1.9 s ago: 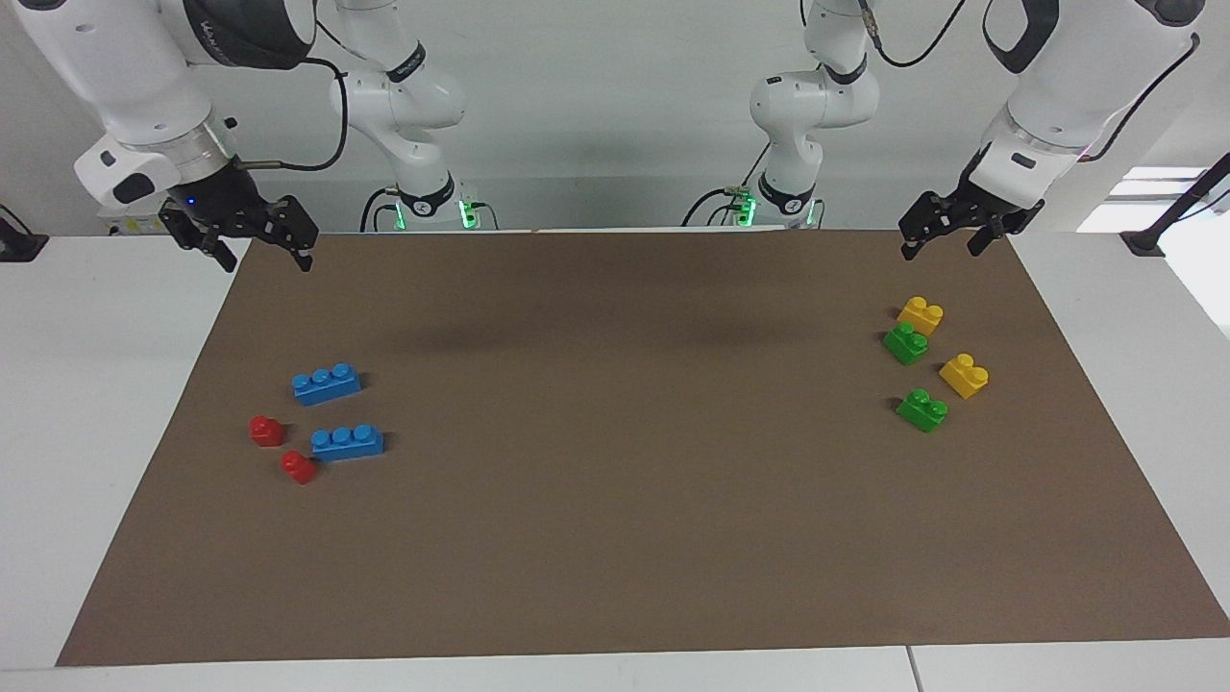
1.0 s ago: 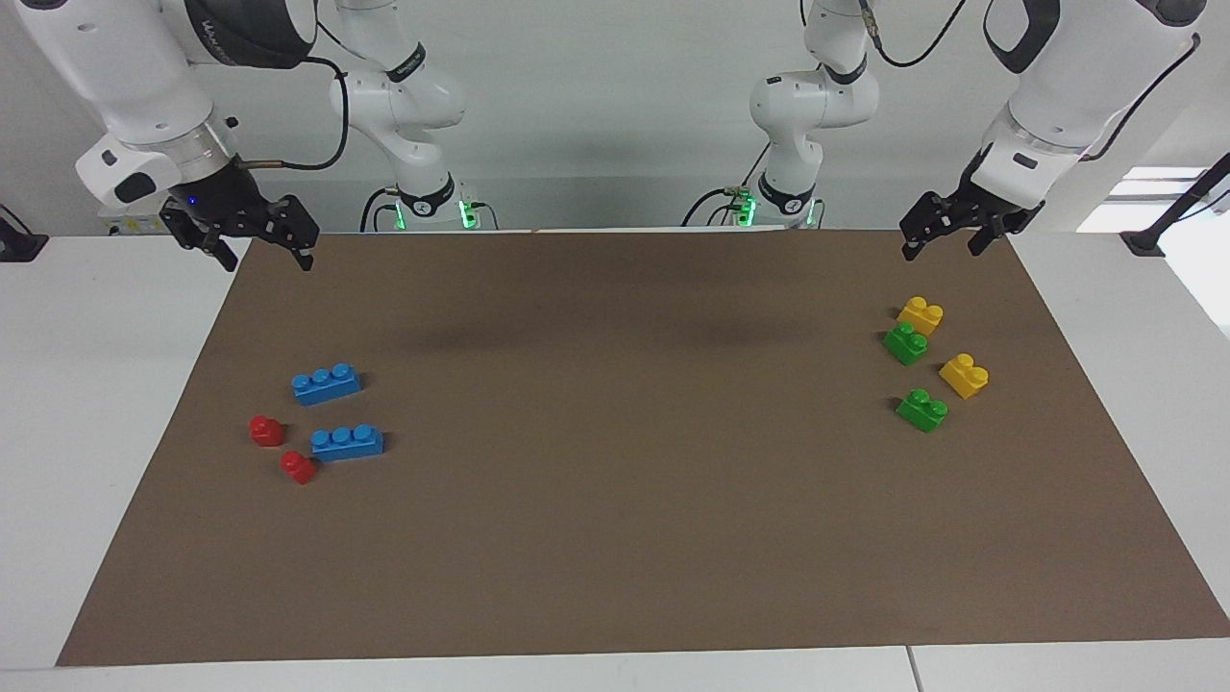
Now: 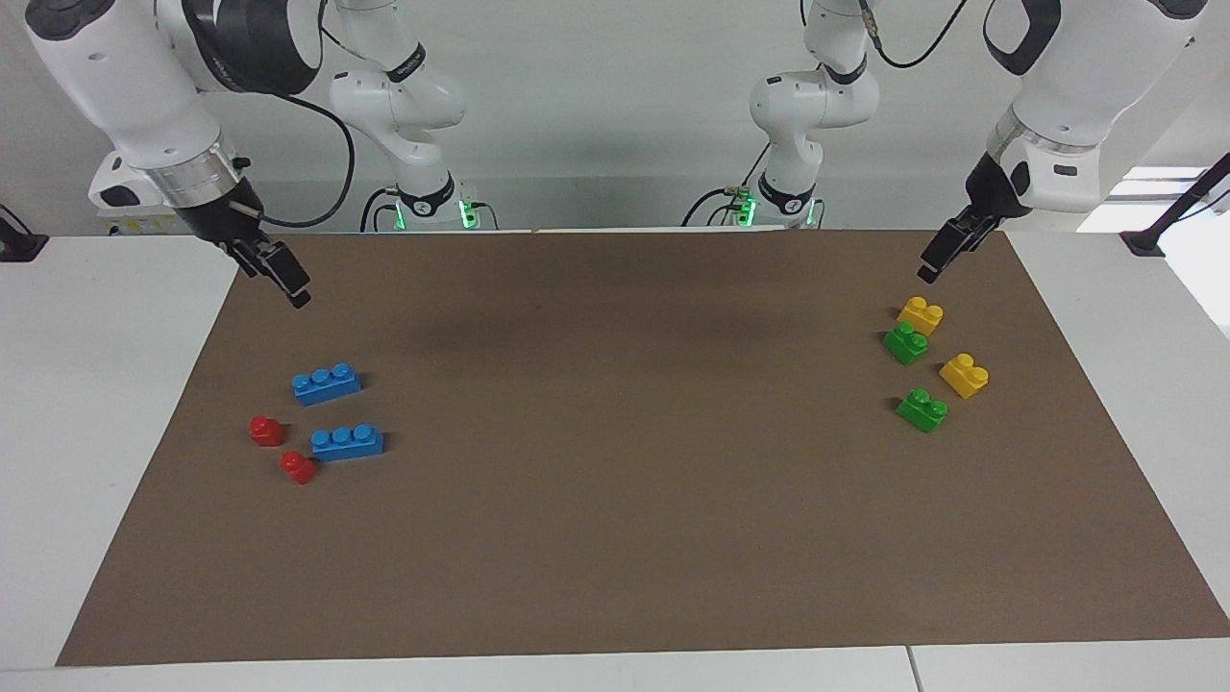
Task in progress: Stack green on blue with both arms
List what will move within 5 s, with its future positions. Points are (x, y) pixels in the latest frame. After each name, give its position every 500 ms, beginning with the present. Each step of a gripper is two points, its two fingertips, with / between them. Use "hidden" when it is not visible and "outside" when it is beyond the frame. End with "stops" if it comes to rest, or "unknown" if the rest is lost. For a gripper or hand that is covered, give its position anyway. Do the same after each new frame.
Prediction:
robot's left gripper: (932, 276)/(969, 246) (953, 301)/(961, 258) (953, 308)/(957, 266) (960, 324)/(959, 283) (944, 346)/(946, 304) (937, 392)/(942, 350) (934, 421)/(945, 379) (939, 429)/(956, 390) (929, 437)/(946, 399) stops
robot's right gripper: (259, 275)/(301, 303) (282, 297)/(306, 329) (296, 318)/(316, 352) (303, 345)/(309, 388) (300, 359)/(299, 405) (302, 377)/(300, 424) (312, 387)/(314, 434) (314, 405)/(317, 451) (316, 412)/(319, 457) stops

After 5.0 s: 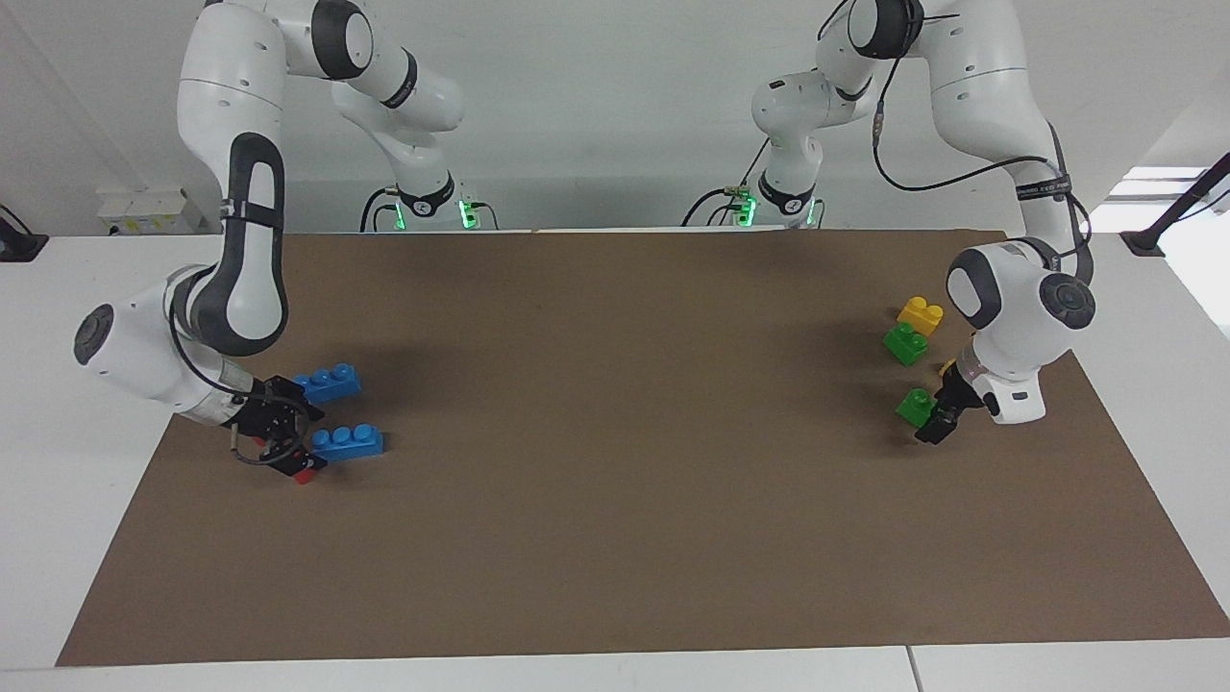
long blue brick: (348, 442) (348, 441) (352, 433) (368, 438) (387, 444) (464, 440) (526, 423) (556, 418) (585, 409) stops
green brick: (922, 409) (921, 408) (921, 408) (926, 407) (931, 405) (899, 387) (858, 371) (808, 367) (707, 354) (645, 353) (613, 364)
robot's left gripper: (925, 437)/(942, 401) (926, 433)/(937, 409) (929, 429)/(935, 415) (932, 431)/(938, 417) (943, 427)/(947, 412) (916, 408)/(918, 391) (873, 391)/(870, 372) (804, 383)/(800, 364) (723, 370)/(719, 353) (656, 370)/(653, 354) (629, 391)/(627, 375)
robot's right gripper: (320, 420)/(322, 465) (323, 423)/(325, 464) (328, 437)/(330, 454) (326, 439)/(329, 454) (357, 454)/(362, 469) (438, 445)/(439, 463) (503, 423)/(503, 442) (551, 409)/(551, 427) (561, 408)/(560, 425) stops

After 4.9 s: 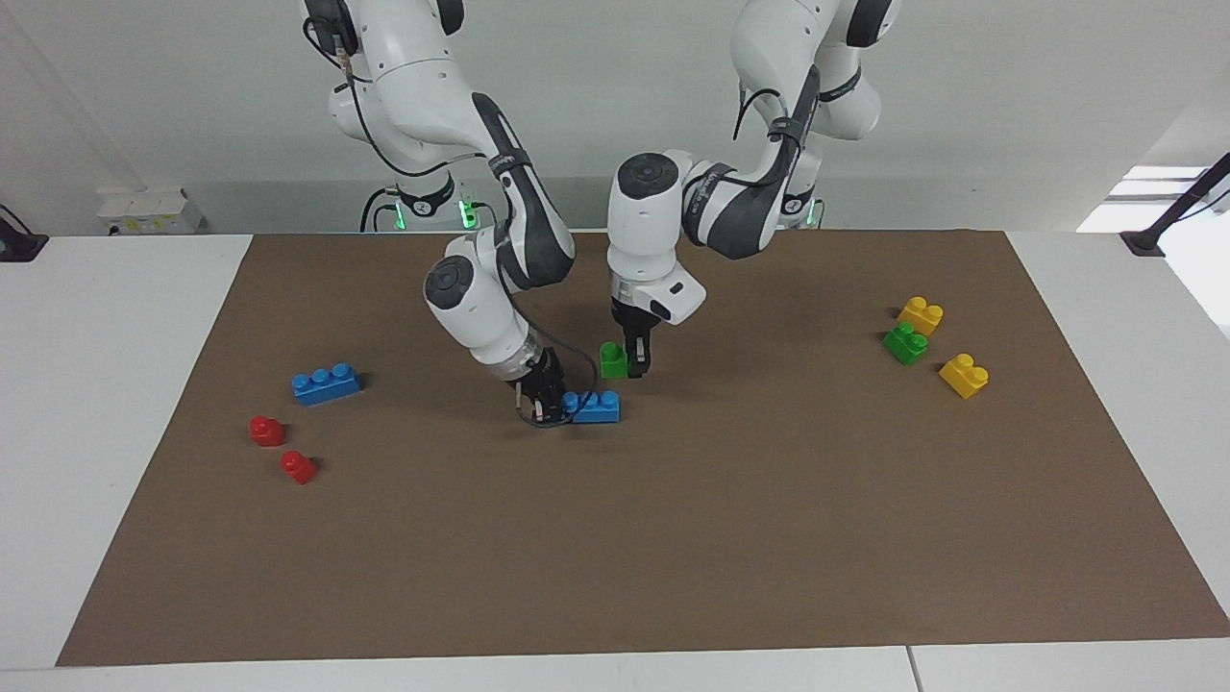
green brick: (615, 361) (603, 375) (595, 386) (593, 393) stops
robot's left gripper: (631, 386)/(629, 370) (616, 397)/(615, 382) (613, 405)/(612, 389) (612, 411)/(611, 395) (609, 414)/(608, 398) (612, 421)/(612, 400) (625, 432)/(623, 392) (658, 423)/(657, 382) (689, 414)/(695, 372) (739, 412)/(750, 369) (820, 397)/(839, 355)
robot's right gripper: (566, 406)/(565, 423) (564, 407)/(564, 423) (563, 408)/(563, 425) (562, 409)/(561, 425) (562, 409)/(561, 425) (562, 409)/(561, 426) (560, 400)/(558, 433) (547, 404)/(543, 441) (502, 401)/(508, 442) (418, 383)/(446, 417) (335, 355)/(387, 369)

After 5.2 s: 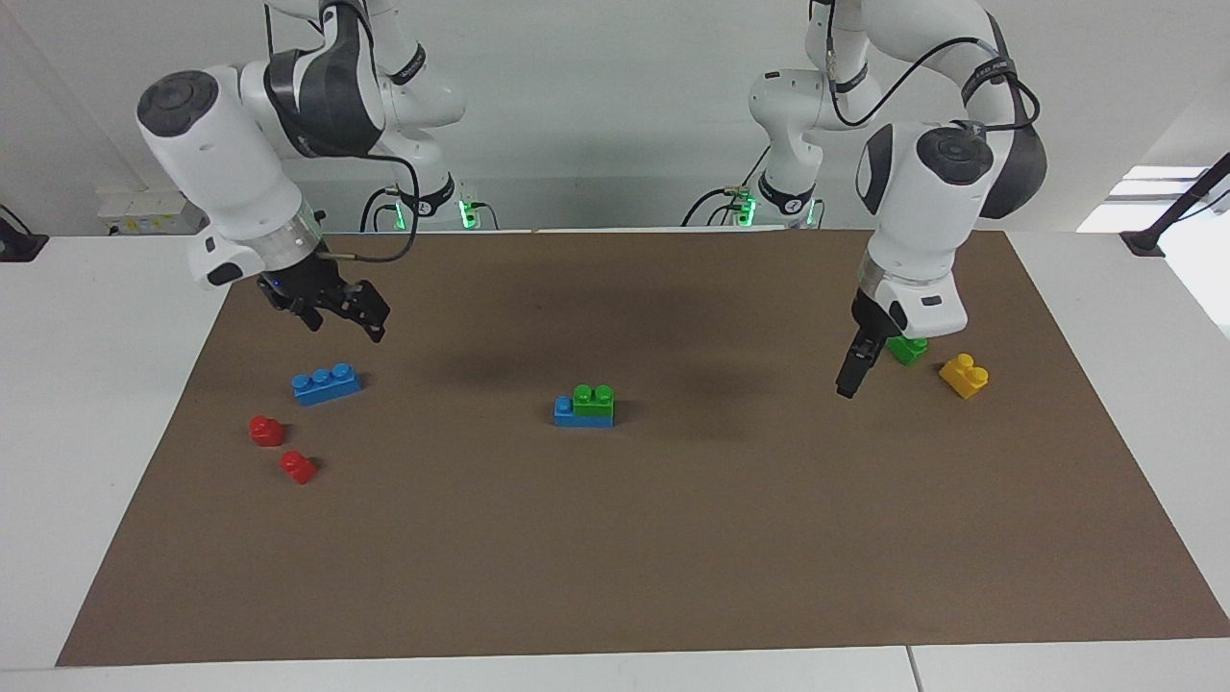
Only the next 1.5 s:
robot's left gripper: (848, 393)/(869, 352) (927, 358)/(963, 327) (938, 314)/(994, 301) (936, 285)/(997, 276)
robot's right gripper: (320, 328)/(377, 338) (294, 247)/(360, 246) (283, 244)/(350, 243) (261, 243)/(329, 247)

